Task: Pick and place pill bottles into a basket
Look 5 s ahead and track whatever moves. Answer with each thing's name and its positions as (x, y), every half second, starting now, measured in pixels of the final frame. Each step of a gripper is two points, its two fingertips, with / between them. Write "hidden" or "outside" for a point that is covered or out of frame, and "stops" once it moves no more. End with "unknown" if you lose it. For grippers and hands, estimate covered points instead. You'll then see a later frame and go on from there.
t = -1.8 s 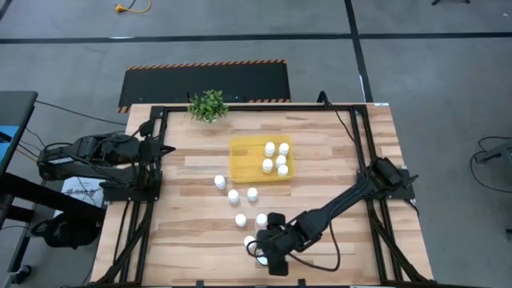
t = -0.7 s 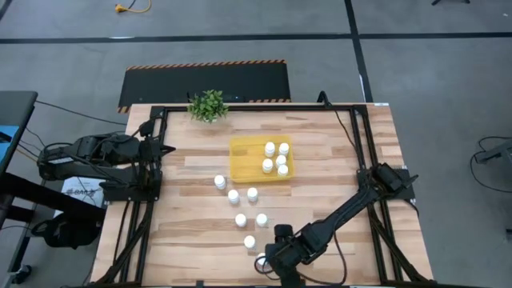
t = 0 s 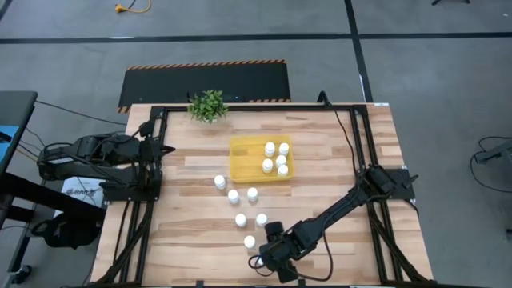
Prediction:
white pill bottle: (262, 258) (262, 258) (262, 258) (262, 258) (263, 254) (263, 242) (263, 230) (260, 200) (255, 159) (250, 158) (246, 166)
robot's right gripper: (274, 264)/(270, 250) (269, 268)/(264, 254) (264, 266)/(260, 252) (264, 266)/(260, 252) (264, 264)/(261, 255) (268, 265)/(265, 256) (271, 250)/(268, 240) (261, 196)/(259, 187) (254, 155)/(253, 146) (251, 159)/(249, 151) (245, 171)/(243, 163)

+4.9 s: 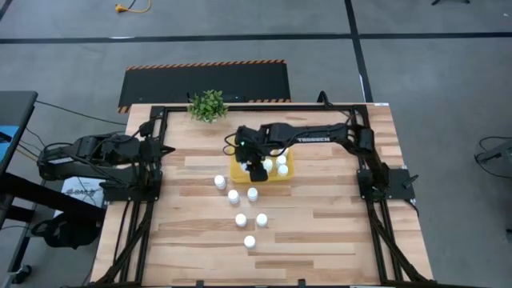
robot's right gripper: (246, 169)/(245, 161) (245, 177)/(243, 169) (246, 177)/(243, 169) (246, 178)/(243, 170) (246, 178)/(243, 169) (251, 175)/(249, 165) (261, 168)/(258, 158) (268, 174)/(266, 164) (282, 195)/(280, 185) (289, 227)/(287, 216) (285, 230)/(284, 218)

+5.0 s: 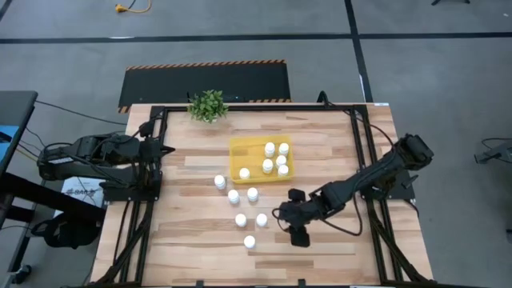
white pill bottle: (262, 220) (262, 220) (262, 220) (262, 220) (261, 220) (261, 220) (261, 220) (260, 221) (260, 220) (260, 215) (259, 197)
robot's right gripper: (285, 230)/(284, 218) (277, 217)/(276, 206) (274, 214)/(272, 204) (272, 221)/(270, 211) (271, 224)/(268, 211) (269, 224)/(265, 211) (267, 226)/(263, 213) (263, 226)/(259, 213) (263, 224)/(260, 215) (263, 221)/(261, 212) (263, 204)/(261, 195)

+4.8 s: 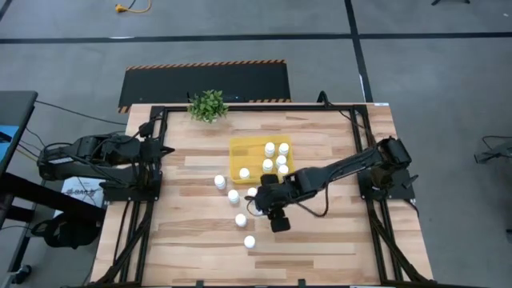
white pill bottle: (260, 210) (258, 178) (255, 157) (257, 162) (254, 170) stops
robot's right gripper: (264, 214)/(262, 205) (259, 183)/(257, 173) (256, 159)/(255, 151) (257, 164)/(256, 156) (254, 174)/(253, 166) (255, 176)/(254, 167) (256, 176)/(254, 166) (261, 173)/(259, 163) (277, 172)/(276, 159) (288, 203)/(288, 189) (275, 237)/(275, 224)

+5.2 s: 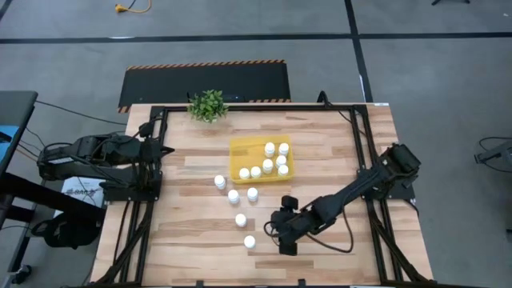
white pill bottle: (252, 194) (252, 194) (252, 194) (252, 194) (250, 194) (249, 194) (249, 194) (249, 193) (252, 183) (254, 162) (253, 152)
robot's right gripper: (274, 234)/(274, 222) (264, 213)/(267, 201) (261, 204)/(262, 193) (259, 199)/(259, 187) (253, 200)/(253, 189) (250, 200)/(250, 189) (249, 199)/(248, 189) (249, 198)/(249, 189) (252, 190)/(252, 181) (253, 166)/(254, 158) (251, 154)/(253, 146)

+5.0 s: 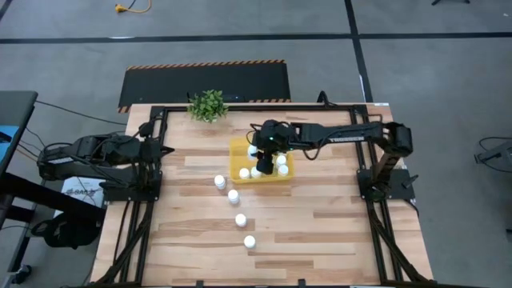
robot's right gripper: (251, 154)/(253, 146) (247, 158)/(248, 151) (248, 163)/(249, 156) (250, 165)/(251, 156) (250, 165)/(251, 156) (250, 166)/(250, 155) (252, 166)/(252, 155) (255, 163)/(255, 152) (259, 160)/(259, 149) (280, 152)/(282, 140) (314, 173)/(313, 160)

